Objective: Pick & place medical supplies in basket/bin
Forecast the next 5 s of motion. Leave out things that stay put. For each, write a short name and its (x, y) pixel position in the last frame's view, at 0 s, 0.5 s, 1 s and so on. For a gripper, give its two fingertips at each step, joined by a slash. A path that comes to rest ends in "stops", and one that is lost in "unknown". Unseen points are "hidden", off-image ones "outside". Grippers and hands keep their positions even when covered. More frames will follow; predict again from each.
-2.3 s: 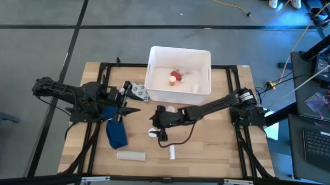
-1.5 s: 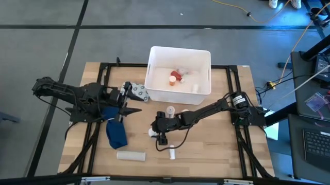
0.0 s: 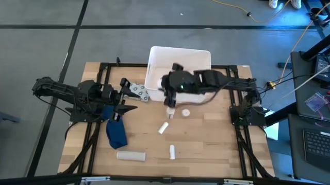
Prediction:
white-capped pill bottle: (161, 84) (166, 66) (166, 74) (166, 81) (169, 79) (171, 77) stops
robot's left gripper: (140, 97)/(138, 107) (140, 97)/(138, 107) (141, 86)/(142, 96) (140, 80)/(142, 89) (140, 77)/(142, 86) (140, 78)/(143, 87) (140, 78)/(143, 87) (142, 81)/(145, 90) (135, 79)/(138, 83) (131, 73)/(131, 73) (132, 79)/(132, 79)
robot's right gripper: (159, 88)/(162, 79) (163, 69)/(166, 62) (158, 73)/(162, 68) (165, 80)/(168, 76) (170, 75)/(175, 71) (170, 76)/(174, 72) (168, 77)/(174, 72) (165, 71)/(170, 66) (157, 77)/(159, 69) (155, 105)/(155, 95) (159, 117)/(161, 106)

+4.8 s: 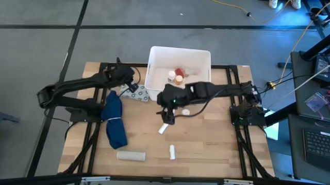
grey patterned packet: (135, 91) (135, 92) (137, 99) (141, 112) (145, 122) (147, 123) (148, 123) (148, 123) (150, 122) (148, 121) (142, 118)
robot's left gripper: (133, 77)/(133, 77) (132, 83)/(132, 83) (132, 93)/(132, 93) (133, 109)/(133, 109) (136, 116)/(136, 116) (140, 117)/(140, 117) (140, 117)/(140, 117) (141, 117)/(141, 117) (141, 119)/(141, 119) (142, 116)/(142, 117) (137, 104)/(139, 105)
robot's right gripper: (157, 113)/(158, 102) (160, 117)/(162, 106) (162, 121)/(164, 112) (158, 127)/(159, 117) (160, 131)/(157, 121) (158, 131)/(156, 121) (155, 133)/(155, 123) (157, 135)/(154, 126) (157, 126)/(154, 120) (154, 123)/(153, 119) (150, 122)/(148, 117)

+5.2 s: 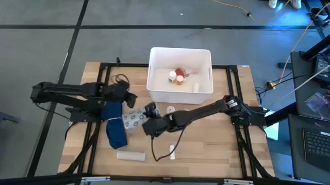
grey patterned packet: (139, 117) (153, 99) (167, 82) (177, 79) (184, 88) (188, 93) stops
robot's left gripper: (135, 95)/(137, 97) (128, 86)/(129, 88) (129, 85)/(131, 87) (130, 86)/(132, 88) stops
robot's right gripper: (145, 119)/(144, 113) (149, 100)/(149, 93) (181, 80)/(181, 74) (181, 88)/(181, 83) (186, 94)/(187, 91) (189, 98)/(191, 94) (188, 97)/(192, 92) (186, 85)/(191, 80) (179, 70)/(184, 63) (176, 106)/(176, 94) (169, 120)/(169, 109)

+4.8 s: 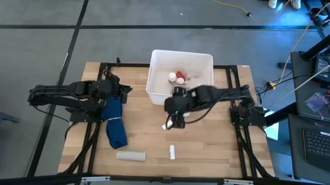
tall white tube bottle: (170, 112) (170, 112) (170, 112) (170, 113) (170, 113) (169, 113) (168, 113) (167, 99) (174, 68) (166, 80) (170, 88)
robot's left gripper: (130, 87)/(132, 88) (133, 91)/(135, 93) (134, 93)/(136, 95) stops
robot's right gripper: (170, 115)/(171, 103) (169, 119)/(167, 110) (171, 115)/(167, 106) (173, 114)/(169, 106) (173, 117)/(169, 109) (172, 118)/(170, 113) (171, 114)/(171, 113) (174, 94)/(174, 94) (180, 65)/(180, 65) (170, 78)/(170, 78) (172, 90)/(173, 90)

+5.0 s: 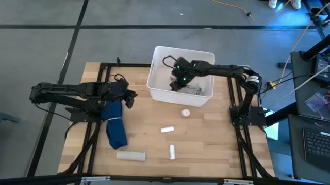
white plastic bin: (181, 76) (181, 76) (181, 76) (181, 77) (180, 77) (180, 80) stops
grey patterned packet: (187, 89) (187, 90) (186, 90) (186, 91) (186, 91) (186, 95) (184, 96) stops
tall white tube bottle: (170, 88) (171, 89) (172, 90) (173, 90) (175, 91) (177, 95) stops
robot's right gripper: (172, 90)/(173, 90) (172, 93)/(174, 92) (171, 91)/(174, 89) (177, 91)/(179, 86) (173, 89)/(174, 85) (179, 98)/(179, 93) (174, 101)/(175, 97) (172, 99)/(172, 94) (164, 95)/(165, 89) (165, 125)/(164, 119) (185, 122)/(183, 117)

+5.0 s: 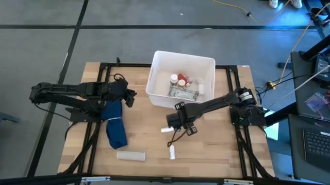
small white-capped bottle: hidden hidden hidden hidden (160, 108) (164, 98) (170, 86) (176, 74) hidden hidden hidden
robot's right gripper: (185, 122)/(183, 117) (190, 119)/(187, 114) (181, 117)/(180, 114) (179, 116)/(179, 116) (164, 111)/(164, 111) (166, 78)/(166, 78) (163, 60)/(163, 60) (164, 66)/(164, 66) (172, 68)/(172, 68) stops

